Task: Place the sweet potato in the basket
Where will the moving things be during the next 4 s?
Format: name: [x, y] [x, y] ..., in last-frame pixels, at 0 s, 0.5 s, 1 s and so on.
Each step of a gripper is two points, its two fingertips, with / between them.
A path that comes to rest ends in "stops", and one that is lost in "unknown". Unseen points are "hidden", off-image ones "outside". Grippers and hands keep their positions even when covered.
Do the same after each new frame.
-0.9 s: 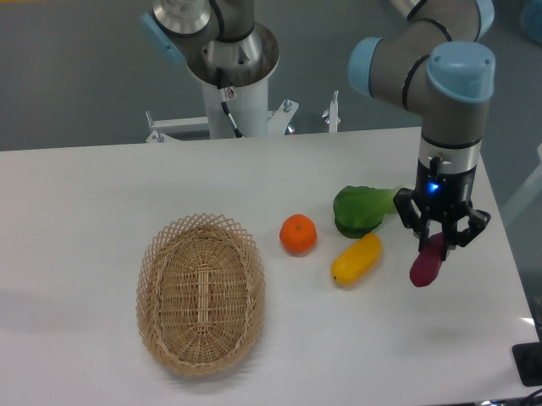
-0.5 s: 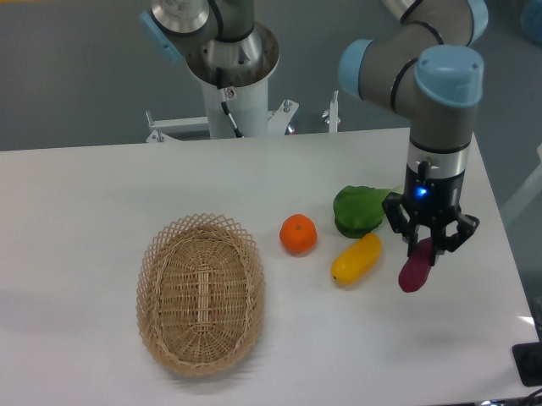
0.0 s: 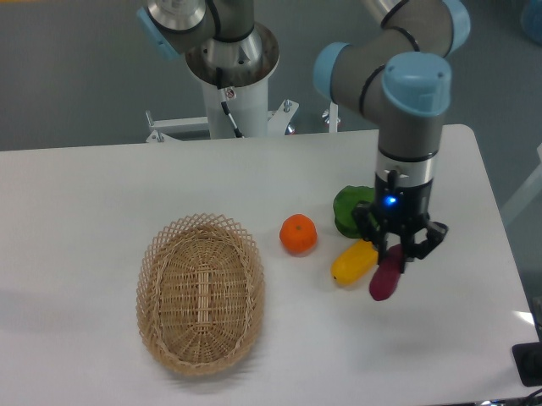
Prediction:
purple sweet potato: [388, 272] [321, 267] [252, 283] [205, 297] [197, 300] stops
gripper: [397, 270]/[388, 267] [332, 255]/[324, 252] [259, 276]/[252, 274] [208, 292]/[201, 288] [203, 298]/[184, 288] [233, 302]/[191, 283] [338, 277]/[284, 266] [432, 202]/[382, 178] [471, 175]/[423, 149]

